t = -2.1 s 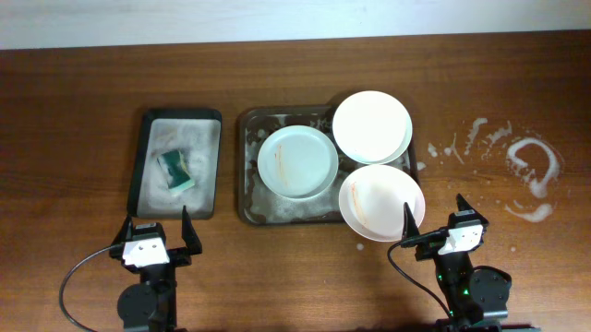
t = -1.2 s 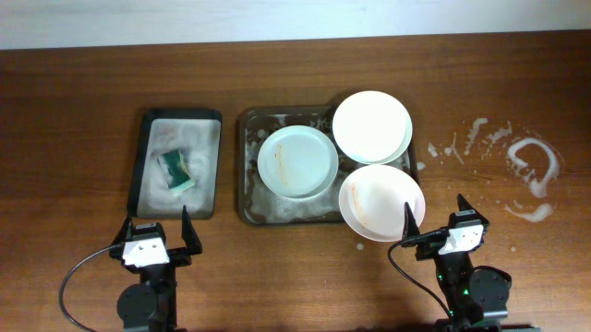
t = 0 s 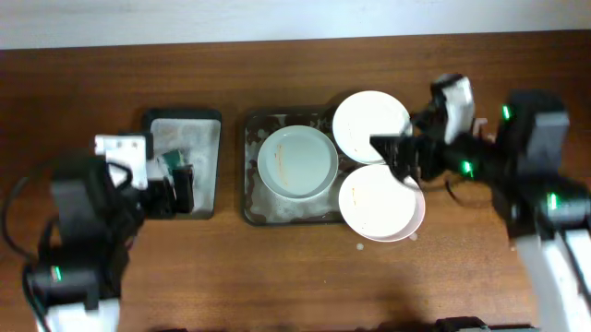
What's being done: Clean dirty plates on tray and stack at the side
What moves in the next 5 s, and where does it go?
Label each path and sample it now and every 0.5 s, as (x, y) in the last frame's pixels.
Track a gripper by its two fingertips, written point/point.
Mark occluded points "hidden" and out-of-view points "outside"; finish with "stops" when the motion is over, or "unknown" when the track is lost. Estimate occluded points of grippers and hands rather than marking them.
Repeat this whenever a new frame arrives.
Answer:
green and yellow sponge: (175, 172) (175, 172) (175, 172) (175, 172) (175, 172) (175, 172) (175, 172) (176, 174) (175, 174) (174, 173) (182, 162)
pale blue plate: (297, 161) (297, 161) (297, 161) (297, 161) (296, 161) (286, 161) stops
robot's left gripper: (137, 169)/(190, 169) (150, 165)/(198, 160) (144, 165)/(193, 161) (144, 165)/(192, 161) (145, 166)/(192, 161) (141, 179)/(183, 160) (164, 188)/(185, 176) (168, 175)/(178, 171) (168, 172)/(175, 168) (175, 173)/(175, 173) (178, 151)/(178, 151)
robot's right gripper: (372, 137)/(408, 116) (327, 116)/(358, 115) (327, 155)/(341, 156) (329, 158)/(342, 159) (328, 162)/(335, 162) (324, 162)/(324, 162) stops

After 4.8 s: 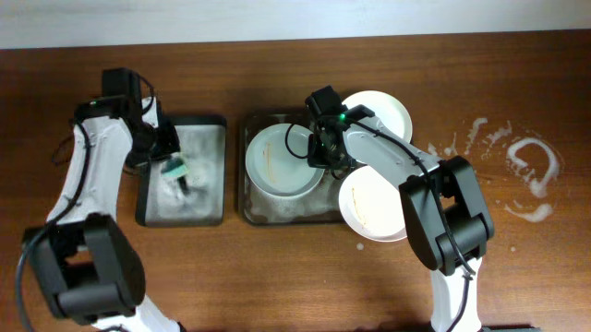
green and yellow sponge: (172, 166) (198, 155) (252, 131) (264, 153) (276, 170) (262, 166) (259, 169) (279, 167) (272, 173) (264, 175) (262, 172)
robot's left gripper: (172, 156)/(172, 156) (201, 146)/(201, 146) (252, 124)/(252, 124) (264, 144)/(264, 144) (278, 166)/(278, 166) (275, 165)/(275, 165) (253, 154)/(253, 154) (289, 172)/(289, 172) (246, 169)/(246, 169) (292, 171)/(292, 171) (255, 167)/(255, 167)

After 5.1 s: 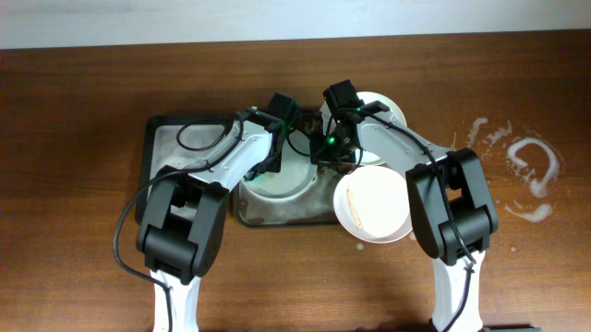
green and yellow sponge: (261, 172) (265, 154) (277, 151) (288, 183) (273, 155) (287, 162) (281, 164) (264, 165) hidden (264, 136) (270, 151)
pale blue plate: (278, 163) (281, 162) (283, 163) (284, 164) (284, 159) (284, 162) (283, 162) (282, 162) (278, 163) (305, 147) (367, 122)
robot's left gripper: (250, 167)/(250, 167) (250, 150)/(250, 150) (278, 141)/(278, 141) (292, 179)/(292, 179) (270, 145)/(270, 145) (293, 157)/(293, 157) (283, 167)/(283, 167) (247, 156)/(247, 156) (245, 129)/(245, 129) (255, 125)/(255, 125) (276, 145)/(276, 145)
robot's right gripper: (313, 162)/(313, 162) (318, 161)/(318, 161) (319, 162)/(319, 162) (319, 162)/(319, 162) (320, 161)/(320, 161) (319, 162)/(319, 162) (320, 162)/(320, 162) (314, 163)/(315, 163) (315, 163)/(315, 163) (347, 139)/(347, 139) (405, 124)/(406, 123)

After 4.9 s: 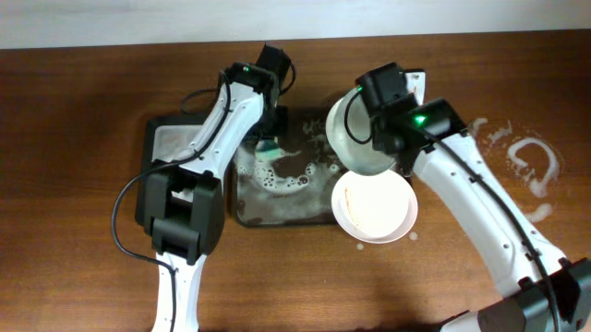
green and yellow sponge: (267, 147) (281, 163) (282, 163) (282, 163) (282, 163) (282, 163) (283, 163) (282, 164) (275, 163) (267, 153) (265, 153)
pale blue plate: (364, 131) (375, 92) (379, 87) (410, 134) (410, 130) (458, 94) (522, 140) (534, 150) stops
robot's left gripper: (269, 136)/(269, 136) (284, 156)/(284, 156) (284, 156)/(284, 156) (284, 156)/(284, 156) (284, 156)/(284, 156) (285, 155)/(285, 155) (285, 155)/(285, 155) (285, 155)/(285, 155) (276, 149)/(276, 149) (269, 142)/(269, 142) (269, 142)/(269, 142)
robot's right gripper: (409, 126)/(409, 126) (408, 105)/(409, 105) (400, 90)/(400, 90) (436, 151)/(437, 151) (440, 153)/(440, 153) (504, 101)/(504, 101) (560, 159)/(560, 159) (546, 157)/(553, 172) (433, 183)/(451, 192) (413, 215)/(423, 219) (402, 198)/(402, 198)

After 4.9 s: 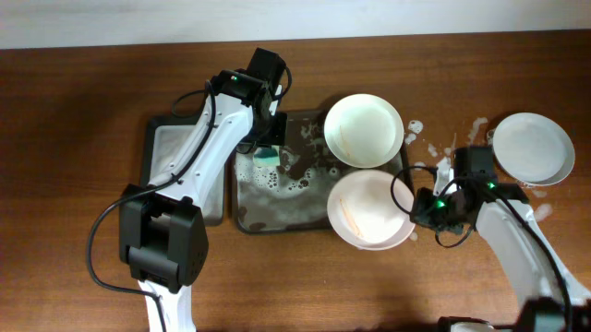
green and yellow sponge: (267, 153) (258, 151) (255, 150) (256, 151) (258, 151) (261, 149) (279, 174) (282, 174) (290, 184) (284, 200) (277, 196)
pale pink plate: (371, 209) (330, 196) (299, 186) (290, 182) (290, 182) (290, 183) (292, 184) stops
robot's left gripper: (269, 142)/(269, 142) (256, 139)/(256, 139) (257, 138)/(257, 138) (258, 139)/(258, 139) (261, 138)/(261, 138) (262, 138)/(262, 138) (279, 163)/(279, 163) (286, 175)/(286, 175) (296, 183)/(296, 183) (277, 185)/(277, 185) (278, 162)/(278, 162)
robot's right gripper: (411, 215)/(412, 215) (357, 187)/(357, 187) (333, 193)/(345, 196) (340, 163)/(355, 162) (330, 173)/(340, 172) (328, 184)/(332, 185) (330, 184)/(330, 184) stops

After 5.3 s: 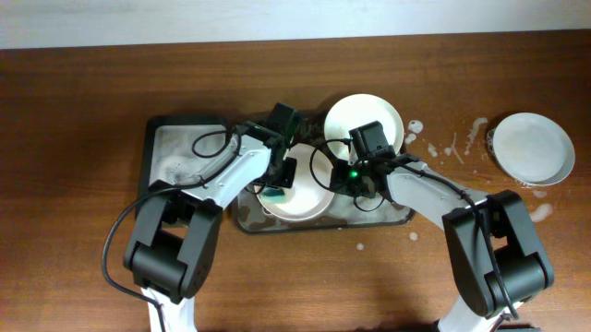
green and yellow sponge: (273, 190) (288, 170) (294, 172) (292, 190) (279, 172) (278, 163) (279, 157) (283, 163) stops
pale pink plate: (295, 183) (296, 178) (296, 179) (295, 182) (306, 174) (359, 149) (402, 127) (399, 120) (386, 129) (369, 130) (368, 133)
robot's left gripper: (278, 183)/(278, 183) (273, 171)/(273, 171) (283, 150)/(283, 150) (306, 183)/(306, 183) (264, 167)/(264, 167) (264, 131)/(264, 131) (272, 140)/(272, 140) (278, 148)/(278, 148) stops
robot's right gripper: (333, 183)/(333, 183) (333, 182)/(334, 182) (333, 182)/(333, 182) (333, 182)/(333, 182) (333, 181)/(333, 181) (348, 167)/(348, 167) (461, 141)/(462, 142) (423, 129)/(423, 129) (408, 134)/(409, 134) (403, 137)/(404, 137) (404, 141)/(405, 141)

